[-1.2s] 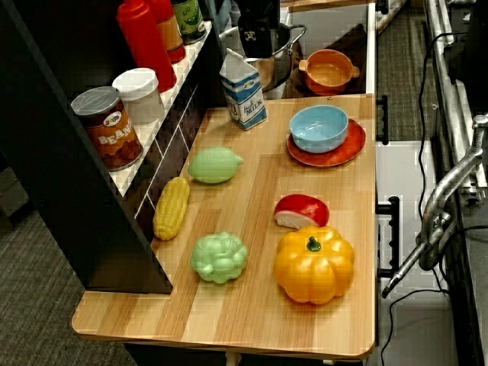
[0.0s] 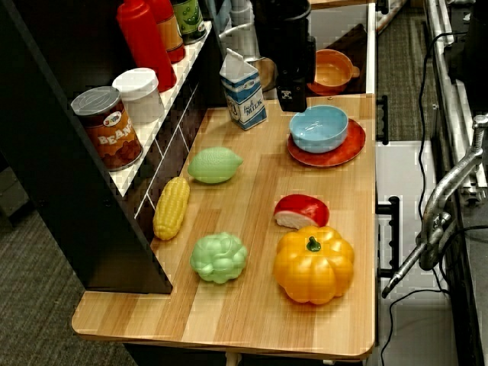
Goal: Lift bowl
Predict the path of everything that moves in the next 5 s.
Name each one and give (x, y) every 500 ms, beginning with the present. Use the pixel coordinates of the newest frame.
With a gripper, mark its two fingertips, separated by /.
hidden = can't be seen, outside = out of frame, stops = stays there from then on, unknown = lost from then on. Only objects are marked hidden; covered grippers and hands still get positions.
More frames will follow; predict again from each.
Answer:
light blue bowl: (319, 129) (319, 129) (319, 129) (319, 130) (319, 130) (317, 133) (315, 137) (314, 134) (304, 99) (292, 59) (280, 18)
black robot gripper: (294, 111)/(304, 82) (299, 131)/(310, 102) (304, 151)/(316, 122) (307, 160)/(317, 130) (309, 169)/(319, 137) (310, 171)/(317, 145) (310, 168)/(314, 152) (310, 162)/(313, 150) (298, 129)/(301, 117) (283, 88)/(286, 77) (268, 48)/(271, 38)

